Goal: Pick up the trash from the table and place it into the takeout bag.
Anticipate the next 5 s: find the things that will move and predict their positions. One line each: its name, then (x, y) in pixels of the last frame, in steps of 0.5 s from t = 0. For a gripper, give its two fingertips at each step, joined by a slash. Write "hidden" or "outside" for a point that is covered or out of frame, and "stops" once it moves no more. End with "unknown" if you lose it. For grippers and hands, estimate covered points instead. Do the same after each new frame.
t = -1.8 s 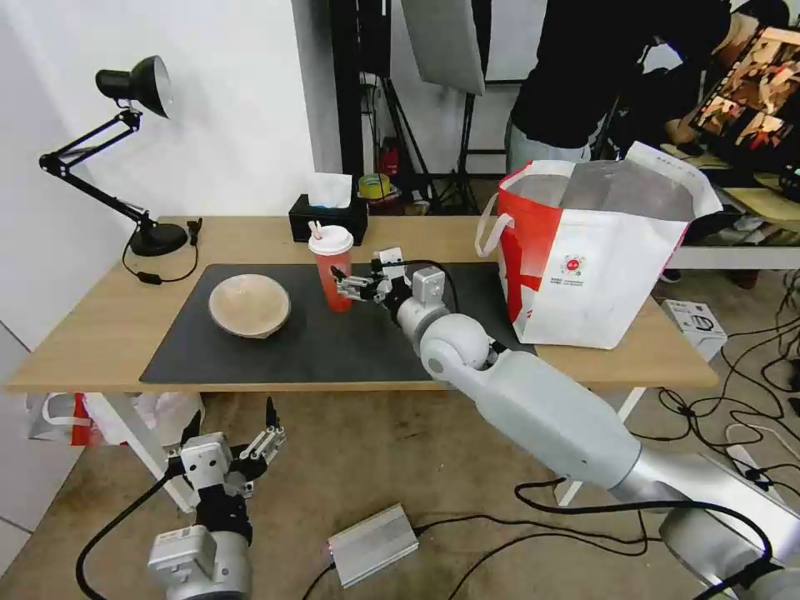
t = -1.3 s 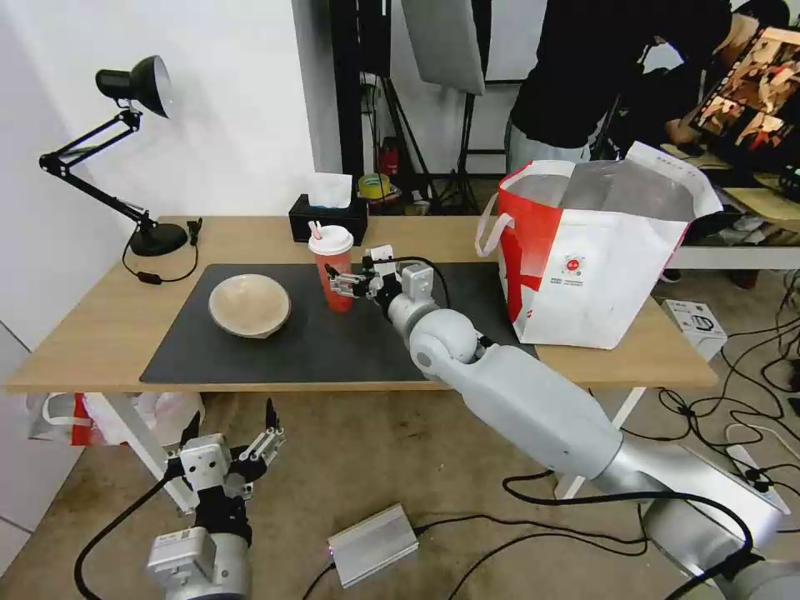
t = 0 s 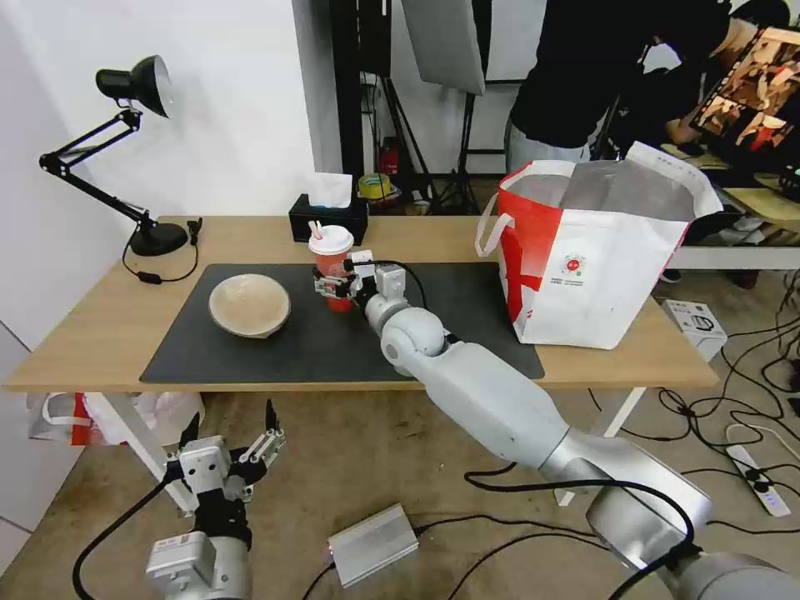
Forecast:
red drink cup with white lid and straw: (334, 269) (334, 269) (334, 269) (334, 269) (334, 269) (332, 269) (334, 263) (338, 252) (351, 228) (383, 207) (424, 185)
robot's right gripper: (358, 261)/(314, 270) (353, 259)/(308, 268) (356, 260)/(313, 268) (359, 262)/(317, 269) (356, 260)/(314, 266) (340, 255)/(309, 259) (334, 258)/(324, 259) (333, 243)/(330, 243) (341, 216)/(338, 216) (374, 200)/(371, 200) (425, 173)/(422, 173)

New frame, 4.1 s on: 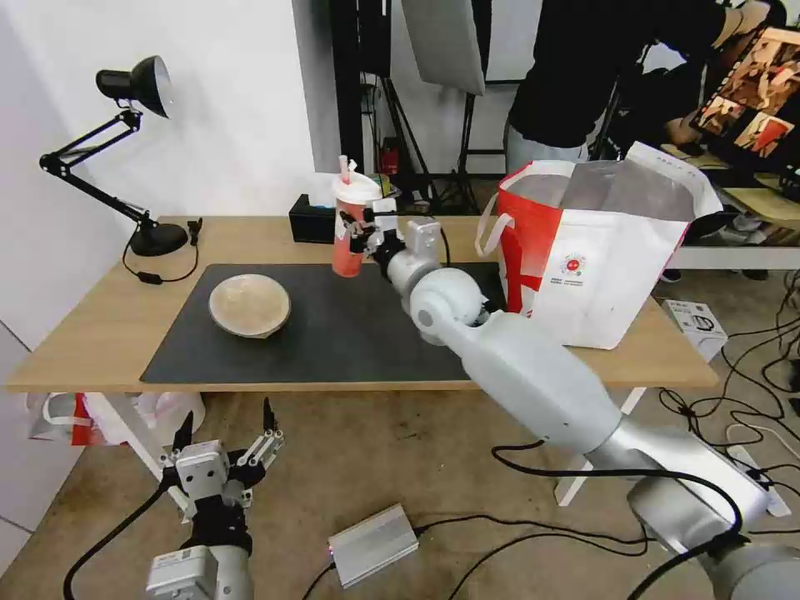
red drink cup with white lid and straw: (354, 222) (390, 203) (433, 180) (478, 157) (517, 140) (556, 133) (590, 134) (602, 156) (596, 178) (587, 190) (574, 203)
robot's left gripper: (189, 418)/(268, 402) (199, 416)/(276, 400) stops
robot's right gripper: (347, 213)/(344, 214) (382, 195)/(379, 195) (434, 168)/(431, 169) (465, 147)/(462, 147) (508, 132)/(505, 132) (550, 116)/(547, 115) (583, 119)/(580, 119) (597, 152)/(594, 152) (590, 175)/(587, 174) (589, 180)/(575, 178) (599, 182)/(557, 180)

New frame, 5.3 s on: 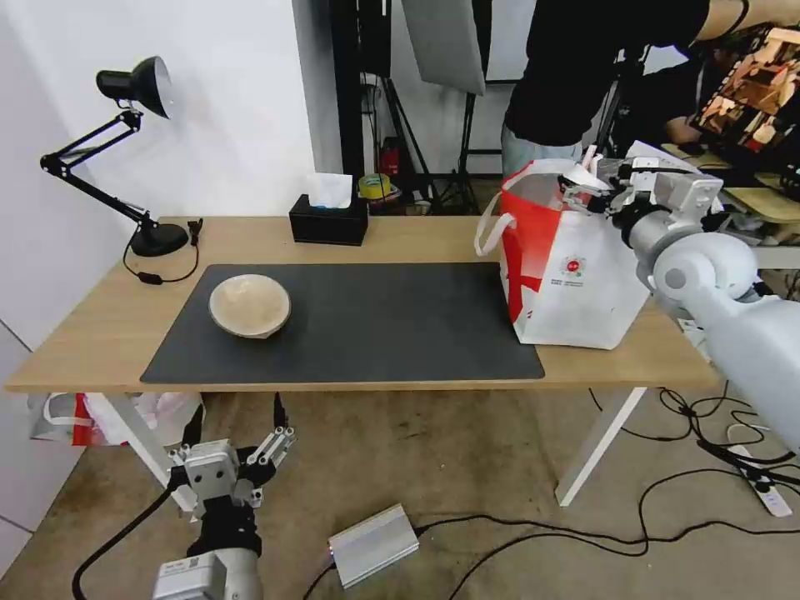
robot's right gripper: (612, 179)/(560, 178) (623, 168)/(568, 170) (622, 170)/(567, 179) (627, 168)/(571, 190) (635, 156)/(577, 173) (640, 119)/(577, 128) (649, 120)/(581, 124) (668, 146)/(596, 148) (641, 212)/(570, 214) (633, 249)/(560, 252) (617, 302)/(544, 307)

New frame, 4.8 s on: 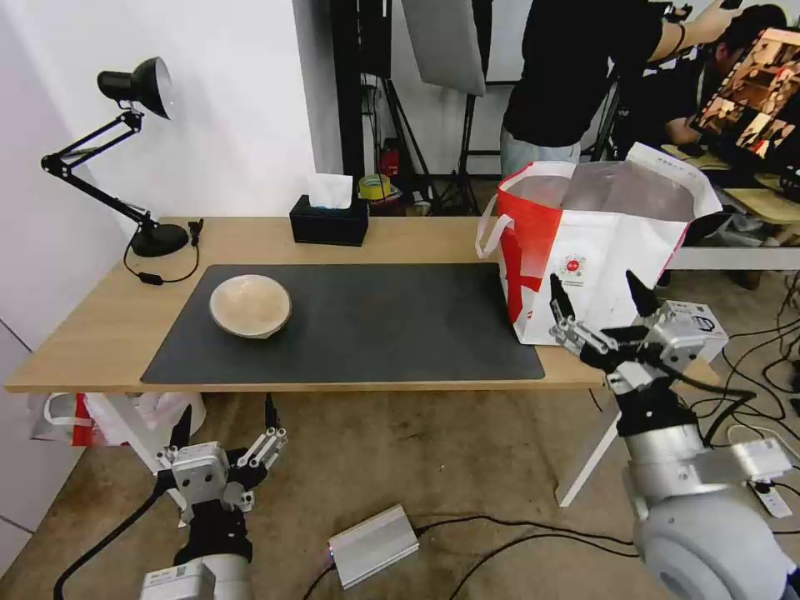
robot's left gripper: (188, 412)/(270, 397) (188, 411)/(270, 395) (188, 411)/(271, 396) (188, 411)/(270, 396) (187, 411)/(269, 396) (184, 411)/(266, 395) (159, 400)/(239, 375) (166, 388)/(227, 354) (187, 363)/(223, 320) (185, 343)/(210, 293) (173, 338)/(197, 288)
robot's right gripper: (629, 273)/(555, 277) (602, 330)/(531, 336) (585, 367)/(515, 375) (583, 383)/(514, 390) (582, 390)/(513, 396) stops

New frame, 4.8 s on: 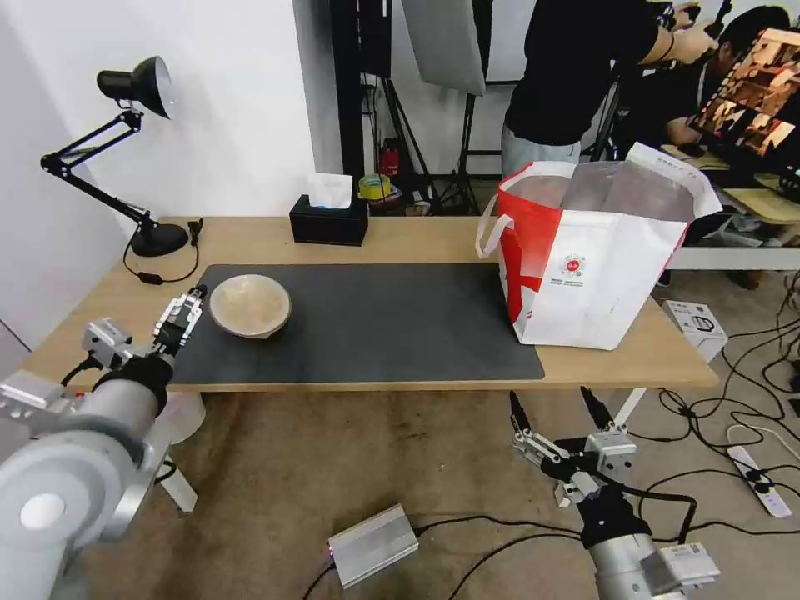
beige takeout bowl with clear lid: (250, 306) (250, 306) (250, 306) (250, 306) (250, 306) (251, 306) (251, 305) (252, 305) (254, 304) (260, 301) (266, 297)
robot's left gripper: (179, 336)/(203, 286) (179, 340)/(205, 291) (200, 347)/(227, 301) (207, 348)/(234, 303) (215, 348)/(240, 303) (234, 346)/(260, 302) (243, 335)/(268, 292) (246, 335)/(271, 293) (249, 332)/(268, 300) (250, 323)/(255, 314) (252, 319)/(252, 319)

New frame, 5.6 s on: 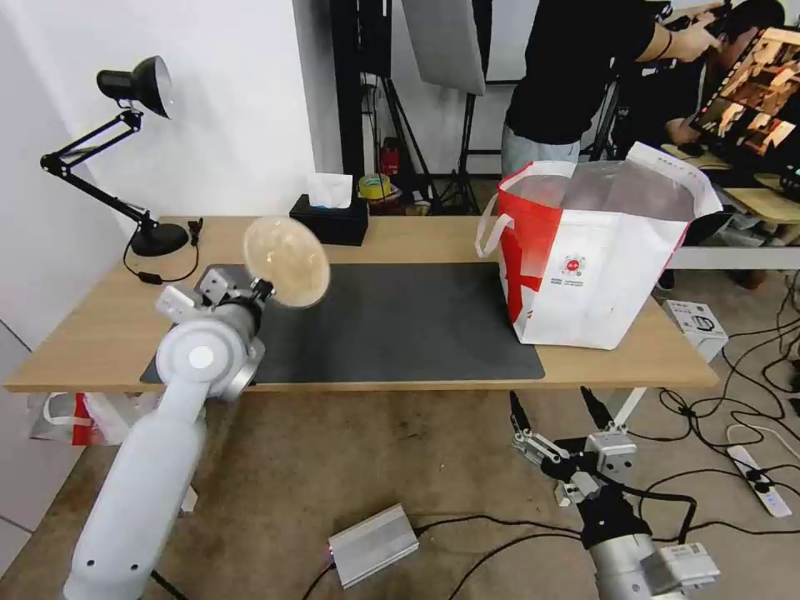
beige takeout bowl with clear lid: (286, 261) (326, 215) (380, 184) (424, 165) (460, 145) (491, 133) (523, 120) (554, 108) (556, 127) (558, 147) (560, 166)
robot's left gripper: (273, 279)/(273, 278) (312, 233)/(312, 233) (361, 206)/(361, 205) (400, 187)/(400, 187) (433, 168)/(433, 168) (466, 146)/(467, 146) (483, 124)/(484, 124) (521, 134)/(521, 134) (535, 165)/(535, 165) (527, 176)/(528, 176) (527, 187)/(527, 187)

